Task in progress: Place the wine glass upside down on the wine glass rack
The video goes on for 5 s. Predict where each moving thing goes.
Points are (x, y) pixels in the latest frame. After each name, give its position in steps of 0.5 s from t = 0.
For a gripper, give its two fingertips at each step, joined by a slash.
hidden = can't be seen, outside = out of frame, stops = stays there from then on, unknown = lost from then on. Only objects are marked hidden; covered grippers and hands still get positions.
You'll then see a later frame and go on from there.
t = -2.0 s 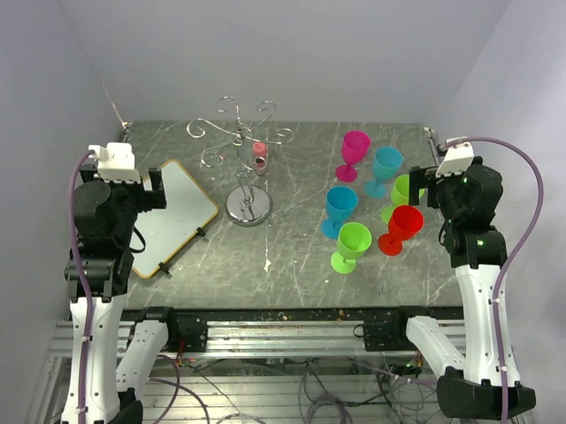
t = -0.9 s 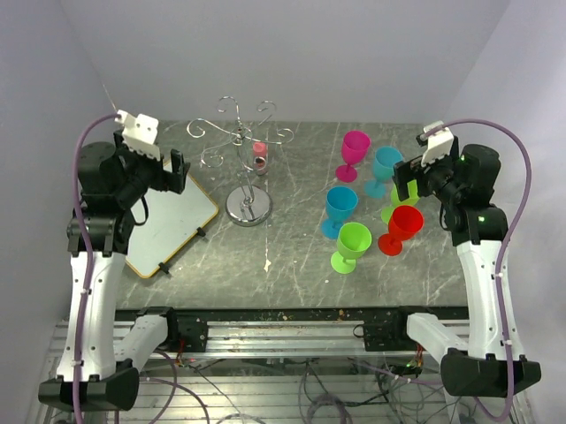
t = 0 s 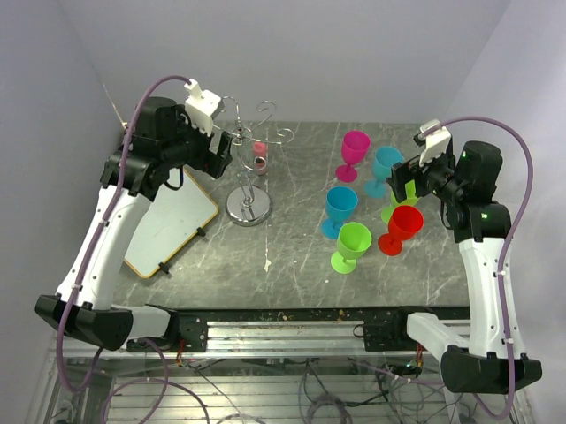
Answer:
blue plastic wine glass: (339, 210) (339, 210) (339, 210) (339, 210) (339, 210) (339, 210) (339, 210) (338, 206) (339, 174) (352, 116) (347, 85)
robot's left gripper: (203, 141)/(232, 158) (213, 150)/(230, 163) (215, 151)/(231, 163) (220, 156)/(236, 166) (222, 162)/(236, 170) (224, 158)/(237, 165) (218, 149)/(233, 157) (208, 144)/(232, 158) (182, 129)/(214, 144) (206, 96)/(233, 109) (254, 92)/(273, 102)
robot's right gripper: (387, 178)/(420, 159) (388, 174)/(420, 156) (385, 178)/(415, 159) (363, 192)/(387, 169) (345, 195)/(364, 176) (343, 197)/(356, 184) (345, 197)/(352, 191) (346, 192)/(347, 191) (349, 159)/(349, 159) (375, 99)/(376, 98) (372, 70)/(373, 69)

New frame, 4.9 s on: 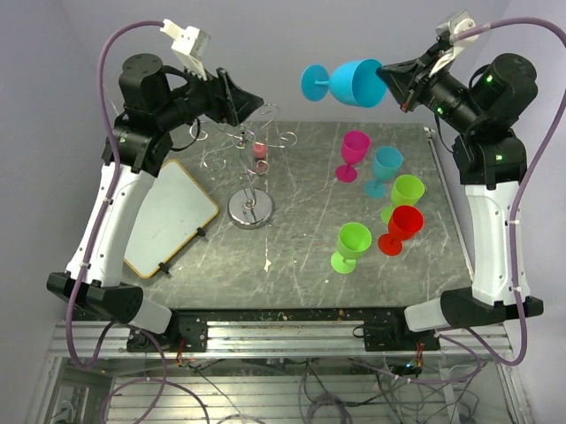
blue plastic wine glass: (349, 83) (339, 90) (332, 95) (324, 96) (315, 96) (271, 96) (189, 116) (157, 151) (168, 171) (193, 170) (214, 167)
robot's left gripper: (242, 91)/(263, 101) (276, 100)/(291, 107) (285, 105)/(290, 107) (288, 104)/(288, 104) (276, 97)/(276, 97) (224, 76)/(224, 76) (128, 95)/(128, 95) (115, 133)/(115, 133) (143, 143)/(143, 143) (187, 142)/(187, 142) (205, 133)/(205, 133)
robot's right gripper: (378, 68)/(379, 68) (362, 76)/(363, 75) (359, 79)/(360, 78) (358, 80)/(359, 79) (350, 99)/(369, 78) (364, 112)/(393, 79) (383, 134)/(414, 101) (380, 156)/(409, 126) (380, 163)/(408, 133) (376, 160)/(402, 130) (374, 159)/(400, 128)

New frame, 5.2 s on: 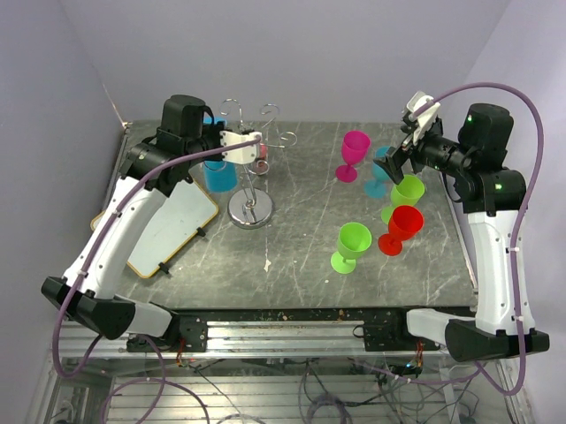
blue plastic wine glass: (218, 164) (218, 153) (212, 150) (211, 155) (211, 161) (211, 162) (210, 159) (208, 157) (208, 156) (210, 154) (215, 157)
robot's left gripper: (209, 131)/(209, 131) (204, 121)/(204, 121) (197, 121)/(197, 121) (192, 128)/(192, 128) (195, 136)/(195, 136) (197, 142)/(198, 147) (194, 136)/(199, 151) (185, 142)/(196, 171) (156, 141)/(175, 170) (164, 141)/(182, 169) (179, 146)/(195, 173)
robot's right gripper: (374, 159)/(400, 128) (375, 159)/(400, 128) (374, 159)/(400, 128) (375, 159)/(401, 128) (376, 159)/(403, 128) (376, 164)/(402, 134) (366, 173)/(389, 144) (309, 185)/(323, 157) (260, 195)/(273, 170) (250, 172)/(267, 151) (258, 169)/(273, 150)

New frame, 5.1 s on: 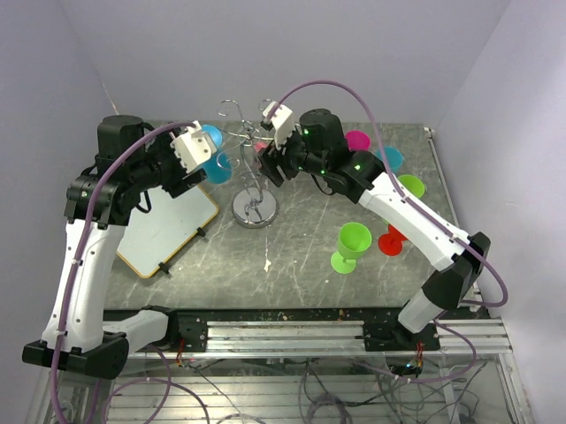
green plastic wine glass: (352, 246) (352, 246) (352, 246) (352, 246) (352, 245) (355, 225) (358, 174) (359, 109) (338, 74) (301, 76) (295, 79)
robot's left gripper: (180, 146)/(196, 174) (181, 143)/(198, 171) (171, 124)/(196, 151) (168, 120)/(194, 144) (170, 121)/(195, 145) (169, 116)/(199, 142) (175, 102)/(206, 130) (189, 91)/(218, 110) (229, 85)/(251, 95) (242, 84)/(261, 86) (248, 84)/(259, 85)
robot's right gripper: (261, 168)/(276, 150) (276, 184)/(294, 157) (329, 203)/(346, 176) (363, 232)/(378, 215) (363, 234)/(368, 228) (363, 216)/(364, 215) (375, 163)/(375, 162) (383, 93)/(384, 92) (362, 48)/(363, 47) (322, 63)/(323, 62) (319, 66)/(320, 65)

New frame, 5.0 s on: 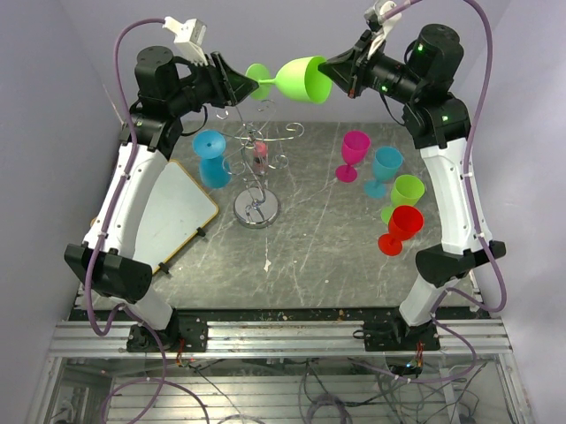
blue plastic wine glass: (214, 162) (213, 162) (212, 162) (212, 163) (212, 163) (212, 163) (214, 162) (214, 166) (212, 171) (208, 171) (206, 170)
green plastic wine glass: (295, 79) (286, 80) (274, 80) (243, 86) (212, 101) (182, 116) (192, 126) (200, 129) (205, 137) (214, 140) (224, 140)
robot's left gripper: (248, 84)/(259, 85) (255, 88)/(258, 88) (241, 82)/(241, 82) (166, 68)/(166, 68) (103, 68)/(103, 68) (141, 93)/(141, 93) (172, 96)/(172, 96) (196, 96)/(196, 96) (208, 106)/(208, 106) (219, 107)/(219, 107) (231, 110)/(231, 110)
robot's right gripper: (319, 66)/(320, 65) (320, 69)/(321, 68) (320, 77)/(333, 61) (331, 90)/(360, 62) (334, 119)/(362, 93) (337, 122)/(364, 95) (339, 126)/(365, 100) (341, 128)/(366, 102) (343, 129)/(369, 103) (346, 129)/(371, 103) (349, 128)/(374, 102)

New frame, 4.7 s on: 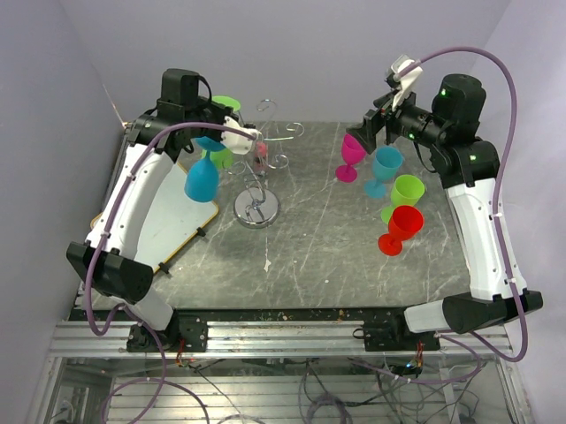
blue plastic wine glass: (204, 171) (208, 168) (211, 163) (212, 163) (210, 165) (209, 167) (212, 166) (214, 165) (213, 164) stops
green plastic wine glass: (220, 141) (228, 138) (230, 134) (228, 133) (228, 135) (227, 140) (228, 141) (230, 138) stops
robot's left gripper: (225, 109)/(225, 109) (233, 107)/(233, 107) (231, 102)/(231, 102) (225, 101)/(225, 101) (224, 105)/(224, 105) (223, 111)/(223, 111) (223, 113)/(223, 116) (221, 111)/(222, 119) (219, 107)/(220, 121) (213, 103)/(215, 120) (206, 100)/(211, 122)
robot's right gripper: (347, 128)/(373, 103) (350, 128)/(375, 103) (353, 127)/(379, 102) (355, 128)/(380, 103) (356, 127)/(381, 103) (358, 127)/(383, 103) (359, 126)/(385, 102) (361, 127)/(386, 104) (362, 128)/(387, 105) (366, 128)/(391, 105) (371, 128)/(399, 105)

